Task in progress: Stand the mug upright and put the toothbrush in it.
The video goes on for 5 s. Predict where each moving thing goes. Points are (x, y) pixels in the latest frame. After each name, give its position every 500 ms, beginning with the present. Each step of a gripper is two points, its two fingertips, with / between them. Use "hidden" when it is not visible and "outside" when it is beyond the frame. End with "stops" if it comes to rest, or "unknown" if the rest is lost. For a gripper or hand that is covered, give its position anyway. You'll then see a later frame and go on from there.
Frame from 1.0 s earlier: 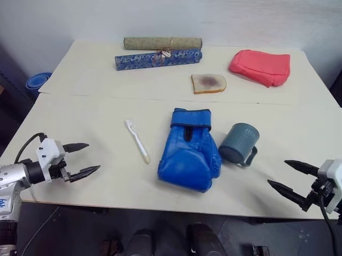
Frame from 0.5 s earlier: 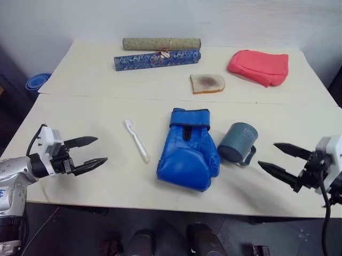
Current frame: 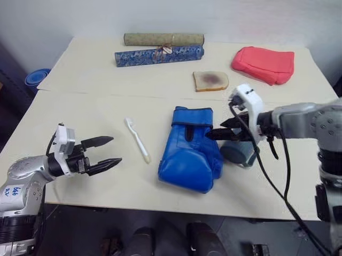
blue boxing glove: (189, 151) (219, 132) (255, 109) (292, 86) (312, 113) (313, 119) stops
teal mug: (239, 144) (243, 146) (246, 147) (249, 148) (246, 146) (246, 146) (245, 146) (243, 146) (245, 148) (239, 162) (199, 115)
left gripper: (114, 138)/(122, 159) (118, 139)/(126, 161) (122, 139)/(130, 162) (126, 138)/(134, 163) (133, 132)/(140, 157) (130, 135)/(136, 159) (131, 138)/(136, 162) (132, 141)/(137, 165) (131, 141)/(138, 166) (129, 141)/(137, 166) (116, 132)/(128, 154)
right gripper: (220, 125)/(205, 135) (243, 117)/(232, 124) (276, 106)/(268, 110) (309, 94)/(305, 96) (322, 103)/(327, 114) (339, 160)/(323, 169) (294, 154)/(276, 164) (267, 156)/(254, 160) (257, 157)/(254, 161) (251, 153)/(248, 156) (215, 100)/(213, 102)

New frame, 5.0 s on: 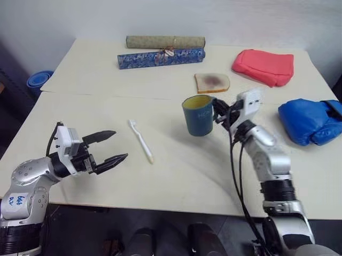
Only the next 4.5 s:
blue boxing glove: (313, 119) (313, 119) (315, 121) (323, 127) stops
teal mug: (199, 115) (197, 122) (199, 127) (206, 129) stops
white toothbrush: (138, 141) (138, 141) (140, 141) (145, 141) (148, 140) (149, 134) (173, 104) (212, 80) (211, 101) (208, 110)
left gripper: (116, 132)/(128, 154) (96, 132)/(111, 150) (56, 153)/(75, 161) (110, 132)/(125, 134) (154, 141)/(157, 142) (151, 130)/(153, 132) (174, 103)/(176, 105) (201, 85)/(204, 91) (176, 99)/(181, 112) (145, 110)/(150, 127)
right gripper: (215, 100)/(213, 102) (229, 112)/(217, 121) (248, 140)/(239, 166) (238, 142)/(232, 177) (234, 141)/(227, 176) (235, 139)/(226, 172) (243, 138)/(231, 168) (256, 140)/(240, 166) (260, 139)/(245, 164) (262, 141)/(248, 166)

